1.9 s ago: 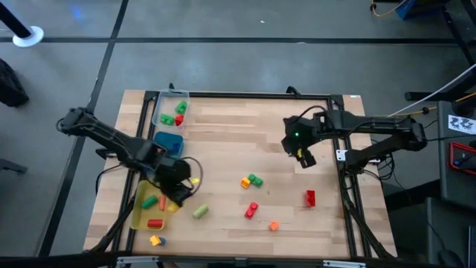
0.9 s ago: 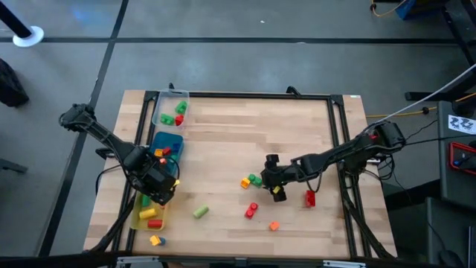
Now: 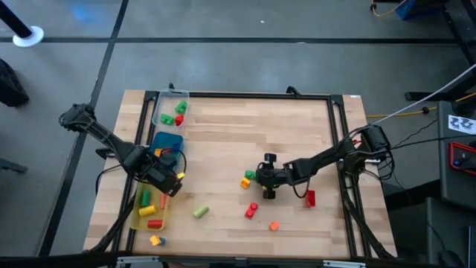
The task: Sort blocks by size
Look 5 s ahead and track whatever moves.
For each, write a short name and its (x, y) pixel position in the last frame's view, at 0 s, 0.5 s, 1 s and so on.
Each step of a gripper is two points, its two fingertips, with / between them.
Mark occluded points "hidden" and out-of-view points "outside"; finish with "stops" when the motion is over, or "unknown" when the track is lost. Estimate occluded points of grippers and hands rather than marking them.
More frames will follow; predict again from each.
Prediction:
green two-stud block: (252, 176) (244, 165) (227, 155) (222, 151) (222, 151) (222, 152) (222, 151) (222, 151) (219, 148) (208, 135) hidden
robot's left gripper: (167, 179)/(174, 185) (195, 161)/(201, 169) (210, 153)/(216, 158) (216, 154)/(221, 160) (212, 155)/(218, 159) (213, 154)/(220, 158) (216, 151)/(222, 154) (219, 151)/(224, 154) (218, 150)/(223, 153) (206, 136)/(211, 139) (170, 110)/(178, 112)
robot's right gripper: (256, 179)/(257, 172) (248, 170)/(249, 162) (229, 156)/(228, 148) (225, 153)/(224, 145) (225, 154)/(223, 147) (225, 154)/(224, 146) (225, 154)/(224, 147) (224, 154)/(223, 146) (224, 153)/(223, 145) (233, 152)/(231, 140) (255, 150)/(250, 139)

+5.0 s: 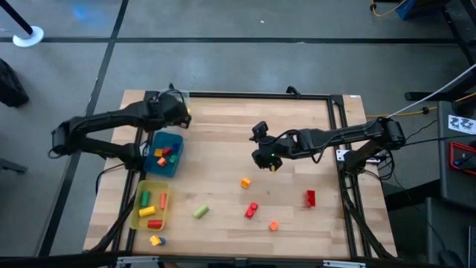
light green cylinder: (200, 211) (200, 211) (200, 211) (200, 211) (200, 211) hidden hidden hidden hidden (146, 198) (153, 194)
robot's left gripper: (170, 110)/(178, 112) (163, 103)/(173, 106) (182, 129)/(190, 132) (198, 167)/(203, 173) (199, 200)/(202, 208) (201, 206)/(205, 214) (200, 211)/(201, 216) (189, 207)/(191, 211) (154, 193)/(157, 196) (146, 193)/(151, 197) (145, 187)/(153, 193)
robot's right gripper: (255, 150)/(250, 139) (257, 151)/(252, 139) (260, 151)/(254, 140) (260, 153)/(255, 141) (265, 155)/(259, 143) (283, 146)/(280, 133) (265, 167)/(263, 154) (257, 182)/(251, 170) (252, 185)/(245, 175) stops

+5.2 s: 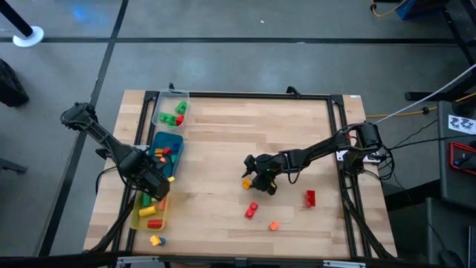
small yellow-orange block: (246, 183) (245, 183) (234, 178) (220, 170) (198, 155) (178, 144) (174, 142) (165, 146) stops
robot's left gripper: (145, 187)/(154, 193) (147, 185)/(156, 191) (153, 181)/(160, 187) (172, 175)/(179, 181) (178, 173)/(184, 180) (179, 173)/(184, 180) (179, 173)/(184, 180) (175, 191)/(179, 198) (155, 222)/(164, 224) (159, 252)/(169, 253) (148, 252)/(157, 254)
robot's right gripper: (249, 186)/(242, 177) (248, 189)/(240, 181) (244, 186)/(240, 181) (217, 172)/(213, 166) (187, 147)/(185, 141) (177, 146)/(174, 139) (178, 147)/(175, 137) (192, 143)/(186, 133) (206, 133)/(199, 124) (225, 133)/(218, 124) (228, 131)/(220, 121)

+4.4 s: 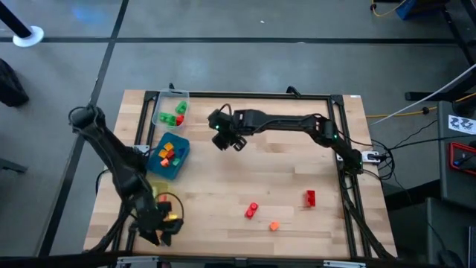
robot's left gripper: (158, 245)/(168, 246) (150, 253)/(159, 255) (143, 254)/(151, 257) (144, 253)/(150, 258) (146, 247)/(146, 255) (150, 236)/(150, 243) (159, 237)/(159, 239) (158, 240)/(158, 240) (170, 232)/(170, 233) (164, 218)/(164, 224) (154, 222)/(153, 230)
robot's right gripper: (224, 135)/(216, 126) (227, 131)/(220, 121) (228, 131)/(220, 121) (228, 131)/(220, 121) (229, 132)/(222, 122) (231, 132)/(223, 123) (233, 133)/(226, 123) (236, 129)/(229, 119) (238, 129)/(231, 119) (242, 129)/(235, 119) (243, 129)/(235, 119)

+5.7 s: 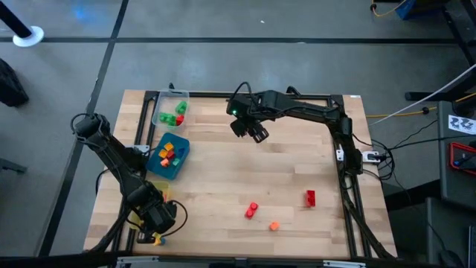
robot's left gripper: (154, 222)/(152, 229) (155, 226)/(155, 233) (156, 226)/(155, 233) (155, 233)/(155, 241) (157, 234)/(152, 244) (158, 234)/(150, 244) (160, 235)/(152, 245) (158, 238)/(154, 244) (158, 242)/(155, 245) (160, 237)/(158, 240) (169, 181)/(167, 184)
robot's right gripper: (247, 127)/(240, 116) (254, 139)/(247, 128) (269, 153)/(262, 141) (288, 179)/(283, 167) (289, 183)/(286, 170) (286, 184)/(284, 171) stops

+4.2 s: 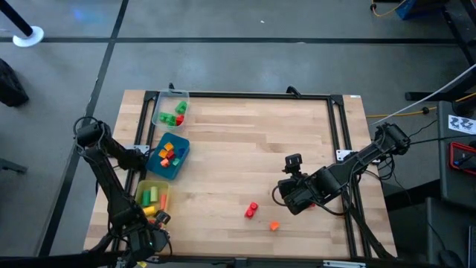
small yellow block: hidden hidden hidden (167, 152) hidden (166, 173) stops
robot's left gripper: (157, 243)/(155, 247) (160, 217)/(158, 221) (171, 169)/(170, 172) (165, 158)/(165, 164) (153, 187)/(155, 195) (147, 227)/(153, 233) (147, 233)/(155, 236) (146, 233)/(154, 236) (151, 240)/(159, 242) stops

